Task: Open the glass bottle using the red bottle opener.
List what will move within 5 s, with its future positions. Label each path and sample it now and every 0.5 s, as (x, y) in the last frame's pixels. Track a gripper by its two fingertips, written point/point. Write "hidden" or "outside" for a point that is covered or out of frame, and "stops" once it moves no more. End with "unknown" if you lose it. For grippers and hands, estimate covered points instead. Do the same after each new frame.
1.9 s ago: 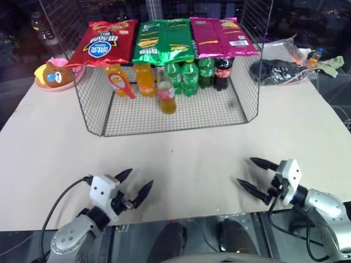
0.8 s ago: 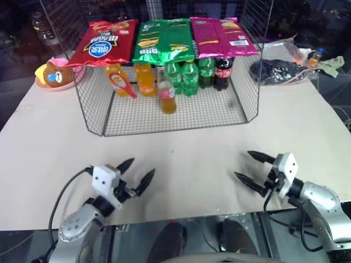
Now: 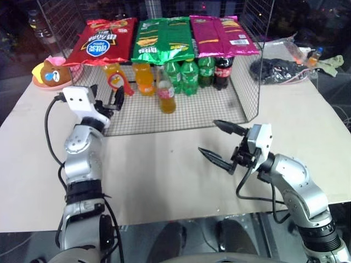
red bottle opener: (120, 83) (118, 83) (121, 82) (148, 96) (192, 127) (198, 133) (201, 135) (199, 141) (221, 123) (233, 109) (232, 110)
left gripper: (97, 84)/(123, 85) (106, 79)/(132, 79) (116, 80)/(128, 79) (149, 92)/(152, 93) (193, 124)/(197, 127) (200, 130)/(203, 133) (202, 128)/(206, 132) (194, 119)/(200, 125) (164, 101)/(180, 108) (149, 85)/(171, 92) (153, 84)/(176, 90)
right gripper: (212, 121)/(197, 147) (213, 125)/(197, 151) (211, 125)/(196, 152) (210, 125)/(194, 148) (198, 140)/(185, 158) (198, 141)/(192, 149) (200, 144)/(196, 150) (197, 151)/(193, 156) (217, 132)/(213, 136) (227, 118)/(224, 121) (226, 118)/(223, 120)

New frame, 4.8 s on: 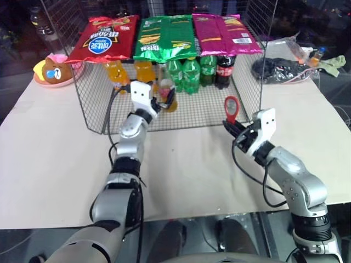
red bottle opener: (231, 111) (232, 108) (233, 105) (240, 101) (240, 101) (239, 102) (237, 102) (235, 102) (221, 104) (196, 108) (190, 112)
glass bottle with amber drink: (167, 90) (166, 95) (166, 99) (172, 120) (179, 134) (179, 135) (179, 135) (181, 134) stops
metal bottle cap: (162, 65) (161, 70) (161, 75) (167, 97) (176, 111) (176, 114) (176, 114) (180, 112) (184, 110) (183, 112) (183, 113)
left gripper: (152, 82)/(175, 88) (155, 88)/(177, 94) (157, 95)/(179, 100) (165, 115)/(187, 123) (172, 125)/(195, 136) (172, 118)/(196, 134) (171, 112)/(194, 129) (175, 111)/(193, 124) (178, 113)/(190, 120) stops
right gripper: (225, 119)/(222, 122) (227, 116)/(223, 119) (228, 113)/(225, 116) (234, 109)/(231, 111) (235, 108)/(231, 110) (234, 109)/(230, 111) (231, 109)/(227, 111) (230, 109)/(227, 111) (219, 109)/(214, 112) (200, 108)/(195, 114) (195, 107)/(194, 115)

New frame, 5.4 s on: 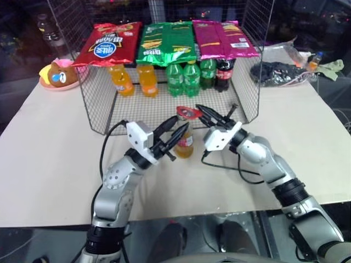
red bottle opener: (190, 113) (191, 111) (190, 108) (192, 100) (196, 91) (198, 91) (199, 90) (199, 90) (202, 91) (207, 101) (215, 117)
left gripper: (179, 115)/(190, 122) (179, 115)/(190, 122) (180, 113)/(191, 120) (180, 113)/(191, 120) (180, 113)/(191, 120) (180, 113)/(191, 121) (174, 122)/(193, 134) (173, 125)/(194, 138) (173, 130)/(193, 144) (170, 137)/(188, 152) (162, 142)/(178, 157)
right gripper: (195, 105)/(196, 114) (196, 100)/(197, 111) (196, 95)/(198, 105) (198, 88)/(199, 99) (201, 81)/(201, 93) (203, 83)/(202, 94) (204, 82)/(203, 94) (205, 83)/(203, 94) (207, 84)/(206, 96) (211, 97)/(210, 106) (218, 114)/(215, 123)

